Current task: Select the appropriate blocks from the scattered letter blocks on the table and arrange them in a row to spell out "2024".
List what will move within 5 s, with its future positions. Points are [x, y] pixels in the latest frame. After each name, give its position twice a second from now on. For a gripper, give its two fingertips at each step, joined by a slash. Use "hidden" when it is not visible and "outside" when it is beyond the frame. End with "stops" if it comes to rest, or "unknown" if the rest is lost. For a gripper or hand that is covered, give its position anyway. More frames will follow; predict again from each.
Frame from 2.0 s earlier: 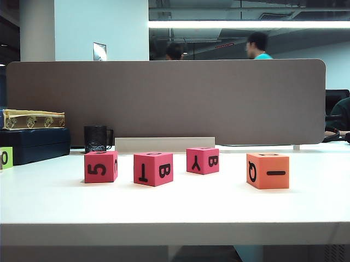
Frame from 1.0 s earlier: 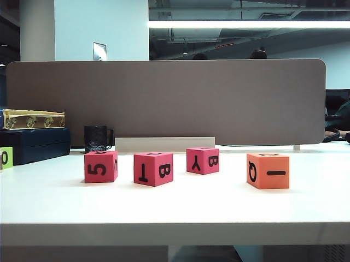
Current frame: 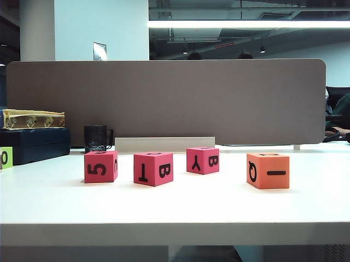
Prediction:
robot's left gripper: outside outside [33, 46]/[34, 45] [62, 50]/[63, 49] [72, 65]/[73, 64] [93, 93]/[95, 93] [133, 110]/[138, 108] [133, 150]/[160, 150] [136, 152]/[165, 154] [149, 162]/[175, 165] [149, 153]/[168, 155]
robot's right gripper: outside outside outside [259, 13]/[260, 14] [255, 29]/[256, 30] [251, 39]/[252, 40] [243, 54]/[244, 55] [245, 56]/[246, 57] stops

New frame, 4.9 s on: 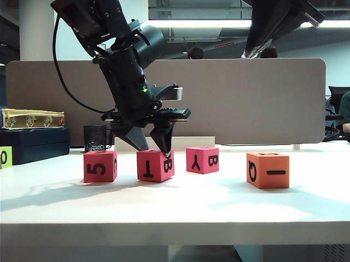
pink block with letters T and B: [155, 165] [150, 163] [142, 164] [141, 164] stops
robot's left gripper: [149, 154]/[168, 156] [143, 152]/[162, 154] [134, 154]/[155, 155] [132, 154]/[153, 154] [127, 154]/[158, 153] [146, 123]/[179, 120] [162, 120]/[190, 120] [173, 111]/[193, 109] [149, 42]/[151, 42] outside outside
robot's right gripper: [246, 57]/[247, 57] [246, 57]/[247, 57] [246, 57]/[247, 57] [246, 57]/[247, 57] [246, 57]/[247, 57] [246, 57]/[247, 57] [259, 62]/[260, 63] [268, 82]/[269, 82] [271, 112]/[273, 112] [255, 142]/[288, 142] [252, 145]/[291, 148]

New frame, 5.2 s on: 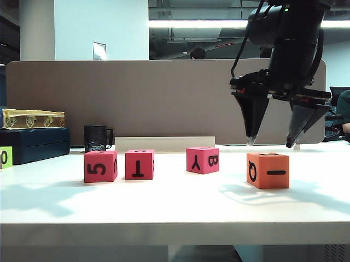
orange letter block: [268, 171] [267, 170] [267, 169] [269, 169] [269, 166] [260, 148] [268, 142] [283, 143] [266, 151] [282, 177] [283, 178]
robot's right gripper: [249, 145]/[288, 148] [249, 163]/[285, 165] [259, 164]/[284, 163] [270, 167]/[287, 164] [271, 167]/[288, 164] [254, 140]/[270, 138] [271, 136]/[281, 134] [290, 136]/[293, 133] [274, 136]/[274, 137] [269, 151]/[270, 150] [287, 128]/[289, 127]

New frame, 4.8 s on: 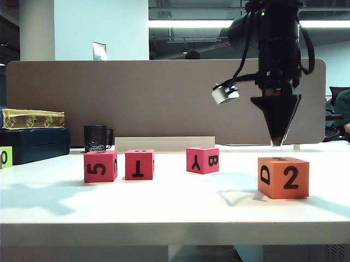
orange letter block: [283, 178] [283, 178] [283, 178] [283, 178] [283, 178] [281, 178] [278, 177] [275, 176] stops
robot's left gripper: outside outside outside outside outside outside [153, 5]/[154, 4] outside [191, 36]/[193, 37] [181, 45]/[182, 46] [183, 47]/[184, 48]
robot's right gripper: [277, 145]/[281, 139] [286, 124]/[287, 124] [279, 131]/[280, 131] [311, 154]/[312, 154] [294, 160]/[295, 160] [291, 167]/[292, 167] [283, 169]/[284, 169] [281, 168]/[282, 168] [279, 167]/[280, 167] [279, 158]/[280, 158] [288, 148]/[289, 148]

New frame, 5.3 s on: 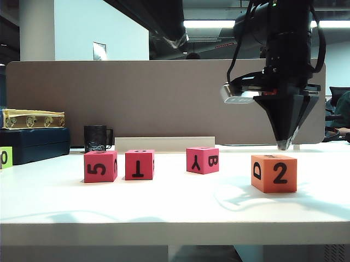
orange letter block: [274, 174] [274, 174] [274, 173] [272, 172] [270, 170] [269, 169] [269, 169] [269, 169] [269, 168] [267, 164] [262, 161]
robot's left gripper: [183, 47]/[184, 47] [182, 43]/[183, 43] [179, 33]/[181, 34] [179, 32]/[180, 32] [179, 32]/[180, 32] [178, 32]/[180, 32] [175, 35]/[177, 36] stops
robot's right gripper: [282, 149]/[283, 149] [280, 150]/[281, 150] [284, 168]/[285, 168] [285, 165]/[286, 165] [276, 162]/[277, 161] [262, 142]/[263, 141] [278, 129]/[279, 128] [274, 153]/[275, 153] [269, 160]/[270, 160] [263, 152]/[264, 152] [255, 142]/[256, 142]

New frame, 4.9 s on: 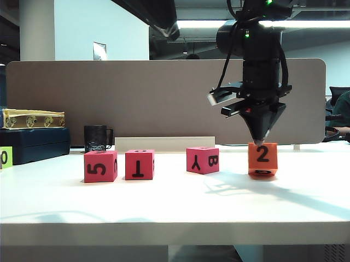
orange letter block: [262, 159] [259, 165] [259, 165] [259, 161] [259, 157] [261, 158] [261, 158] [261, 158] [261, 158] [260, 155] [256, 144]
robot's left gripper: [175, 36]/[176, 36] [172, 39]/[174, 39] [174, 37]/[175, 37] [174, 37]/[175, 37] [173, 37]/[175, 37] [173, 37]/[174, 38] [137, 50]/[138, 51] [121, 26]/[122, 26] [119, 4]/[121, 4] stops
robot's right gripper: [257, 145]/[258, 144] [260, 143]/[261, 143] [261, 158]/[262, 158] [261, 160]/[262, 159] [260, 149]/[261, 148] [267, 140]/[267, 140] [241, 119]/[270, 112] [238, 141]/[275, 141] [247, 145]/[285, 147] [245, 155]/[271, 159] [246, 149]/[265, 152]

